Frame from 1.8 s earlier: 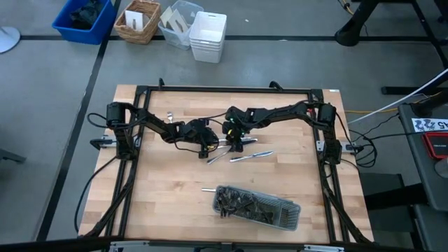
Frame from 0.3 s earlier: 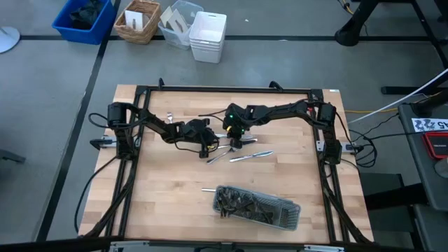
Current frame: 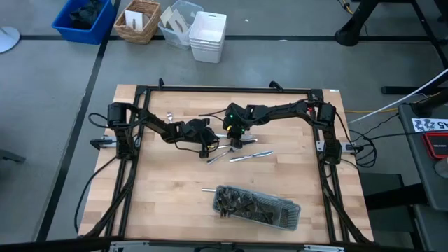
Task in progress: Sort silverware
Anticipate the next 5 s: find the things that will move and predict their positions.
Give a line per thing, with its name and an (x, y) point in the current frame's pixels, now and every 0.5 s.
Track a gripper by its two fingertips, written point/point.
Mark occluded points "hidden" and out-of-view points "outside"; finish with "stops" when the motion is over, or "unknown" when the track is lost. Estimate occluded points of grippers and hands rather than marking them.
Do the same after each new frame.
robot's left gripper: (220, 139)/(220, 141) (223, 140)/(223, 142) (217, 139)/(216, 142) (216, 140)/(216, 142) (218, 138)/(218, 141) (218, 135)/(218, 140) (218, 132)/(217, 139) (216, 130)/(215, 138) (216, 130)/(215, 138) (215, 132)/(214, 137) (214, 134)/(214, 135)

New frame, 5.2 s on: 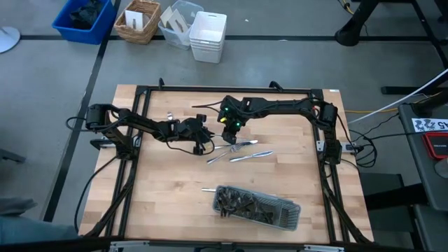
silver table knife: (228, 137) (228, 136) (229, 130) (233, 124) (237, 124) (235, 120) stops
robot's left gripper: (214, 134)/(214, 135) (213, 135)/(213, 135) (215, 131)/(215, 131) (221, 128)/(221, 129) (223, 130)/(223, 130) (224, 125)/(224, 126) stops
robot's right gripper: (222, 137)/(223, 135) (223, 136)/(224, 132) (241, 122)/(242, 117) (256, 122)/(257, 116) (257, 126)/(258, 120) (249, 123)/(249, 117) (250, 118)/(250, 111) (251, 117)/(251, 110) (248, 119)/(248, 112) (249, 115)/(249, 113) (251, 113)/(251, 112)

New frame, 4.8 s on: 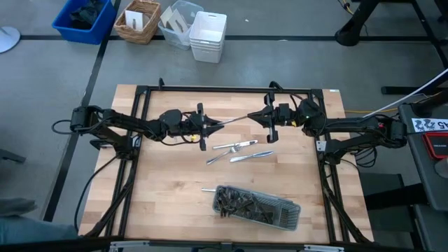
silver table knife: (234, 120) (239, 121) (271, 153) (286, 175) (286, 195) (272, 202) (265, 206) (260, 209) stops
robot's left gripper: (224, 124)/(225, 127) (222, 129)/(223, 134) (222, 130)/(223, 135) (222, 130)/(223, 134) (223, 128)/(224, 133) (223, 128)/(224, 133) (222, 129)/(223, 133) (223, 129)/(223, 133) (223, 128)/(223, 133) (219, 132)/(220, 137) (214, 136)/(214, 142)
robot's right gripper: (249, 114)/(248, 113) (261, 112)/(261, 112) (291, 139)/(291, 139) (302, 154)/(302, 154) (294, 178)/(294, 178) (274, 190)/(273, 190) (271, 201)/(271, 201) (268, 204)/(265, 201) (268, 199)/(265, 196) (255, 163)/(253, 159) (247, 134)/(247, 131)

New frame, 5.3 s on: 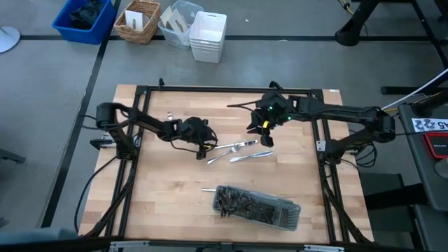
silver table knife: (235, 144) (234, 144) (234, 145) (230, 135) (229, 133) stops
robot's left gripper: (218, 141)/(217, 146) (219, 147)/(218, 152) (218, 144)/(218, 146) (217, 136)/(217, 136) stops

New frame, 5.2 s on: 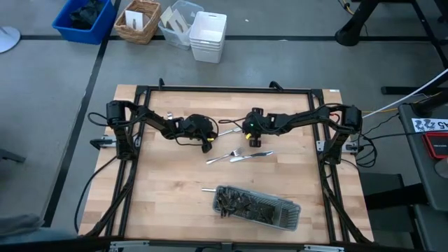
robot's right gripper: (247, 130)/(248, 125) (247, 132)/(248, 127) (246, 129)/(247, 123) (245, 132)/(245, 127) (245, 133)/(245, 128) (245, 139)/(245, 134) (243, 140)/(243, 134) (240, 138)/(240, 133) (236, 135)/(236, 130) stops

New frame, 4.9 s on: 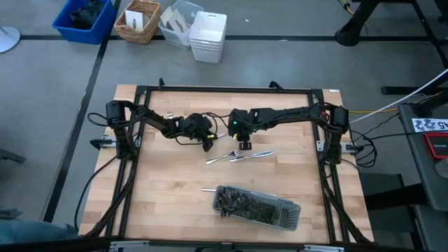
silver table knife: (227, 134) (227, 134) (227, 135) (227, 136) (227, 137) (227, 137) (227, 136) (227, 136) (228, 136) (231, 136) (239, 137)
robot's left gripper: (215, 140)/(216, 141) (215, 142)/(216, 143) (215, 142)/(216, 143) (215, 143)/(216, 145) (215, 144)/(216, 145) (215, 143)/(216, 145) (215, 144)/(216, 145) (215, 144)/(216, 145) (218, 141)/(218, 142) (218, 132)/(218, 133) (221, 130)/(221, 132)
robot's right gripper: (236, 137)/(236, 132) (235, 136)/(235, 130) (236, 135)/(236, 129) (237, 140)/(236, 135) (236, 139)/(235, 134) (235, 137)/(235, 131) (235, 133)/(234, 128) (234, 132)/(234, 131) (235, 132)/(235, 132) (242, 129)/(242, 129) (250, 127)/(250, 127)

